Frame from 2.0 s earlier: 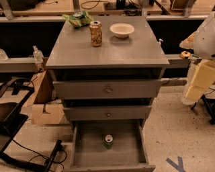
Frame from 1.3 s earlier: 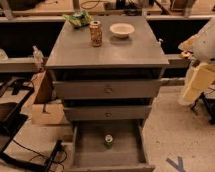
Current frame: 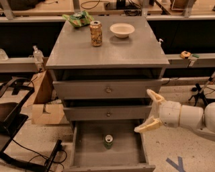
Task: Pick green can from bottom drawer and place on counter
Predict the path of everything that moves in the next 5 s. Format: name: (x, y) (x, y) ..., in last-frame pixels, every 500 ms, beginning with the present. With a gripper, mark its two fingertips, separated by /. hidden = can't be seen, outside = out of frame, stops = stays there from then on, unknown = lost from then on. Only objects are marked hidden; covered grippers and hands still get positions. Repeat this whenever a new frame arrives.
white gripper with yellow fingers: (147, 90)/(135, 130) (141, 93)/(129, 130) (141, 93)/(129, 130) (135, 103)/(124, 139) (129, 114)/(120, 148) (124, 123)/(117, 154) (122, 127)/(115, 157) (118, 128)/(113, 156) (115, 129)/(111, 156) (113, 129)/(110, 153) (110, 131)/(107, 147)

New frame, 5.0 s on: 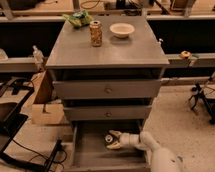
green soda can: (109, 142) (108, 142) (111, 137) (115, 131) (120, 121) (126, 110) (128, 106) (133, 94) (142, 76) (145, 58) (147, 43)
white gripper with yellow fingers: (110, 131)/(107, 147) (107, 134)/(105, 146) (109, 130)/(107, 141) (114, 122)/(111, 135) (120, 112)/(116, 124) (126, 100)/(121, 111) (128, 96)/(123, 106) (133, 84)/(128, 95) (144, 64)/(138, 75) (146, 46)/(141, 57) (148, 32)/(142, 42)

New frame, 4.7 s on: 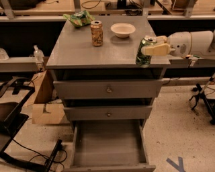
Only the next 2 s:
green soda can: (146, 51) (147, 39) (145, 37) (142, 40) (138, 43)
white gripper with yellow fingers: (147, 40)/(142, 50) (148, 28)/(142, 38) (146, 26)/(140, 35) (142, 29)/(137, 38) (138, 33)/(133, 41)

